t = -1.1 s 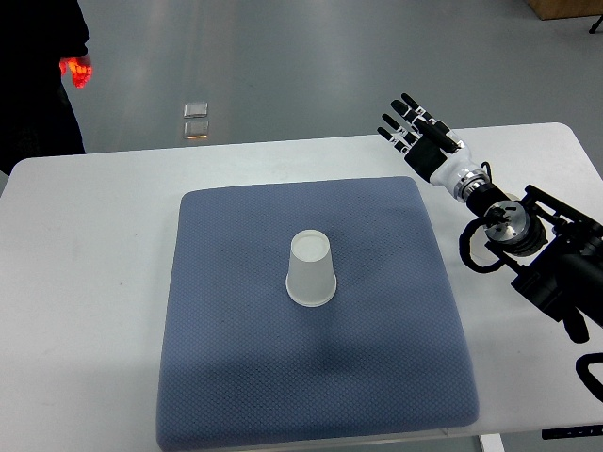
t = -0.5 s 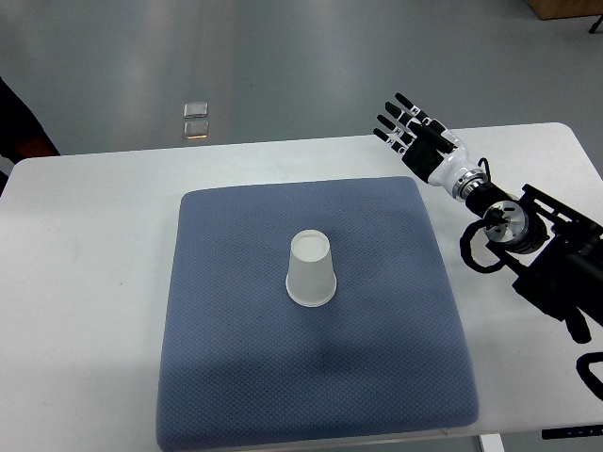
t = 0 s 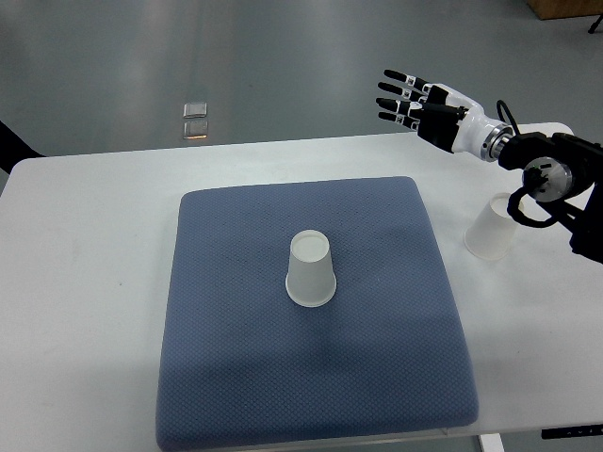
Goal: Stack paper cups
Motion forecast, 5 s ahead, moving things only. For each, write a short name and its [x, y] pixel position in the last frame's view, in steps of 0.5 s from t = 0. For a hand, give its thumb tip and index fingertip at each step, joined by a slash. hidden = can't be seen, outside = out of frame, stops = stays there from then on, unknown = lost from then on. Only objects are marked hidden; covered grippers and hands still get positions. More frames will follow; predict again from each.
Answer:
white paper cup: [494, 227] [494, 227] [494, 227] [494, 227] [494, 227] [494, 227] [494, 228] [495, 229] [496, 231] [512, 198] [524, 136]
black and white robot hand: [410, 113]/[385, 73] [446, 153]/[410, 112] [511, 157]/[461, 111] [573, 145]/[514, 97] [550, 175]/[502, 129] [527, 205]/[490, 161] [511, 224]/[484, 184] [506, 226]/[484, 195] [501, 229]/[485, 207] [517, 194]/[499, 175] [534, 130]/[508, 112]

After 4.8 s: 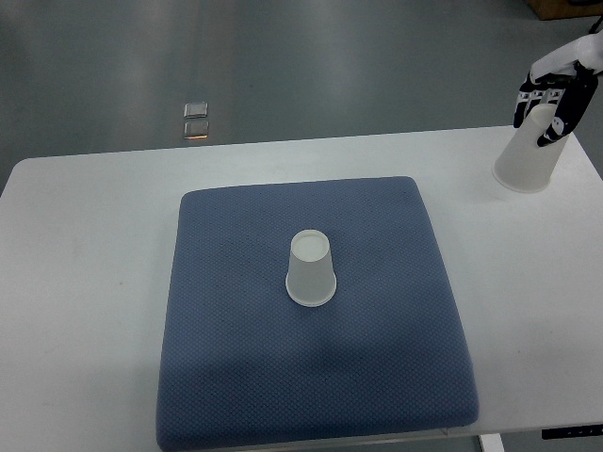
white paper cup: [530, 150] [514, 115] [387, 165] [308, 199] [301, 211] [305, 219] [308, 228] [310, 251] [311, 265] stops
black and white robot hand: [539, 144]/[516, 126] [526, 109]/[496, 91] [393, 160]/[363, 142] [310, 195]/[282, 178] [302, 208]/[275, 191] [306, 217]/[281, 200] [309, 227]/[284, 209] [310, 234]/[283, 213] [308, 233]/[281, 209] [296, 154]/[280, 120] [319, 91]/[314, 54]

